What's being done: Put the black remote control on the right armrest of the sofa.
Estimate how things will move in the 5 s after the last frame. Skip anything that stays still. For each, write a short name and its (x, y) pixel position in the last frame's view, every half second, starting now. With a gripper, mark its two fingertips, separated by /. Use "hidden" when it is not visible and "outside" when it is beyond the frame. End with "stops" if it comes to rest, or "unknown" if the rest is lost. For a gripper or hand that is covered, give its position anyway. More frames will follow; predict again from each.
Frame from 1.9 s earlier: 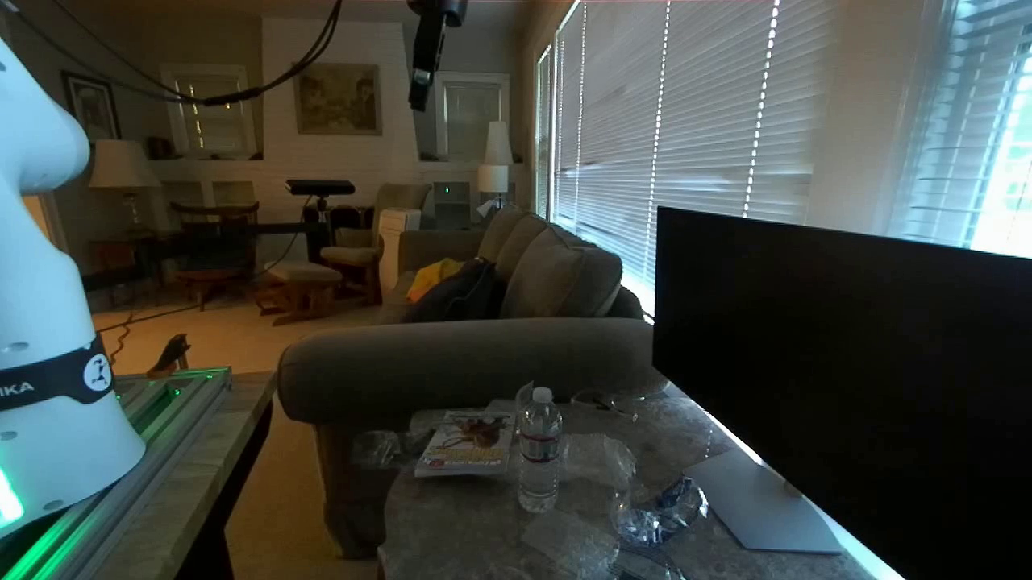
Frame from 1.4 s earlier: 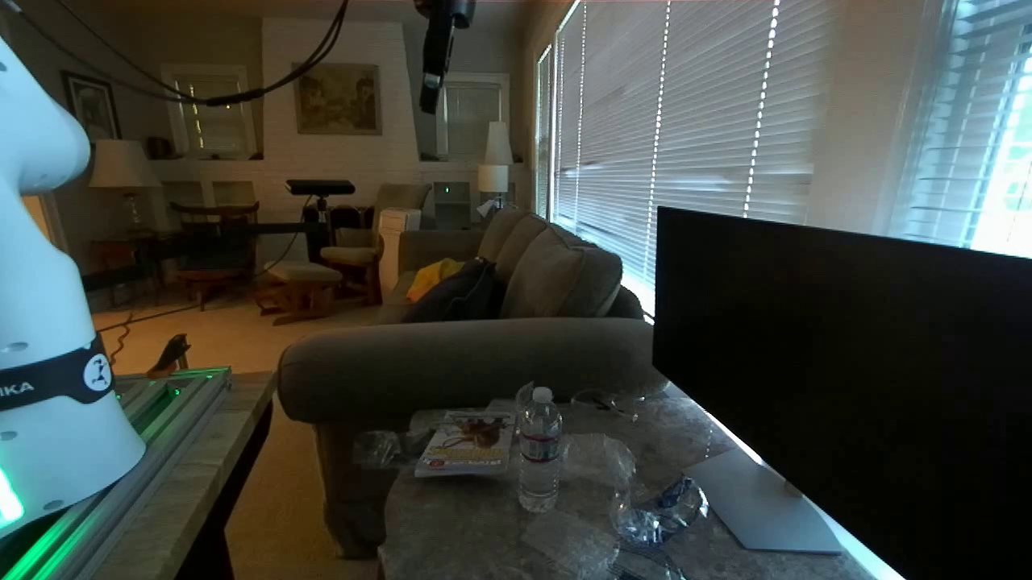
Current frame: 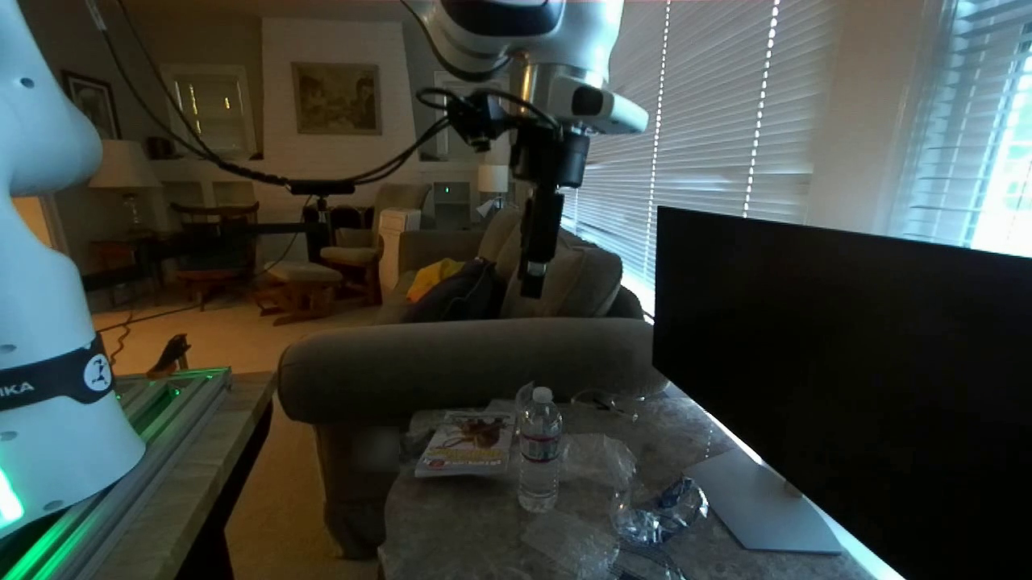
gripper: (533, 297)/(529, 282) (545, 396)/(548, 364) (569, 481)/(577, 436) (572, 488)/(580, 442) (593, 520)/(594, 468) outside/(563, 549) outside/(543, 564) outside/(540, 561) outside/(543, 571) outside outside

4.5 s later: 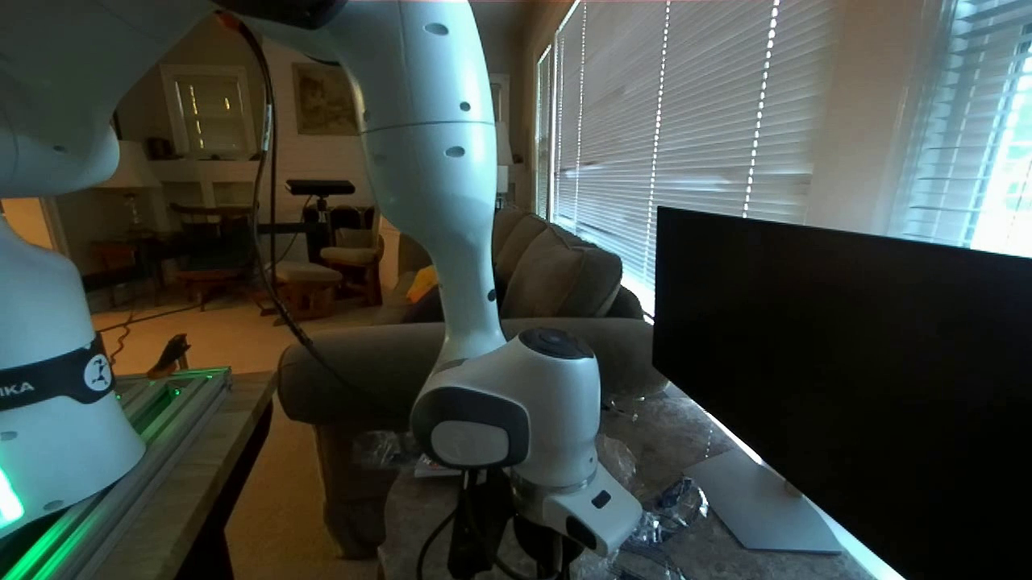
black remote control: hidden hidden hidden hidden (466, 524) (434, 412) (416, 353) (399, 293) (388, 260) (387, 264) (386, 268)
gripper: outside outside outside outside (484, 560)/(487, 524) (450, 433)/(451, 409) (434, 334)/(433, 319) (411, 289)/(413, 278) (405, 265)/(411, 254) (407, 266)/(413, 255) (402, 279)/(407, 268)

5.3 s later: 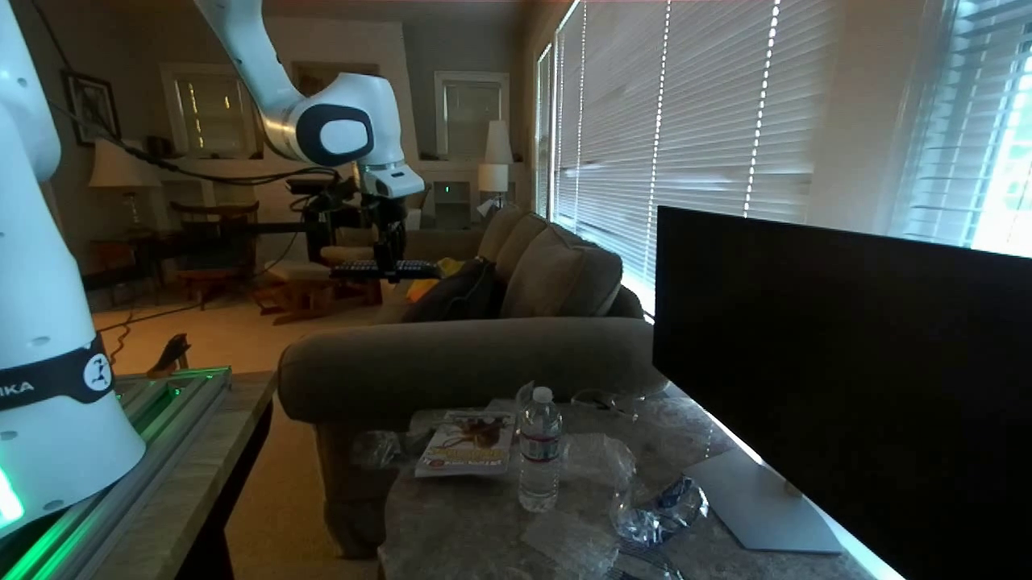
black remote control: (385, 271) (388, 270) (394, 275) (403, 292) (407, 307) (408, 314) (409, 319) stops
gripper: (396, 283)/(401, 272) (393, 279)/(398, 269) (405, 281)/(407, 271) (412, 301)/(412, 292) (418, 315)/(418, 306) (418, 321)/(418, 312) (419, 323)/(419, 314) (418, 331)/(418, 322) (418, 330)/(418, 318) (416, 327)/(416, 313) (413, 301)/(415, 290)

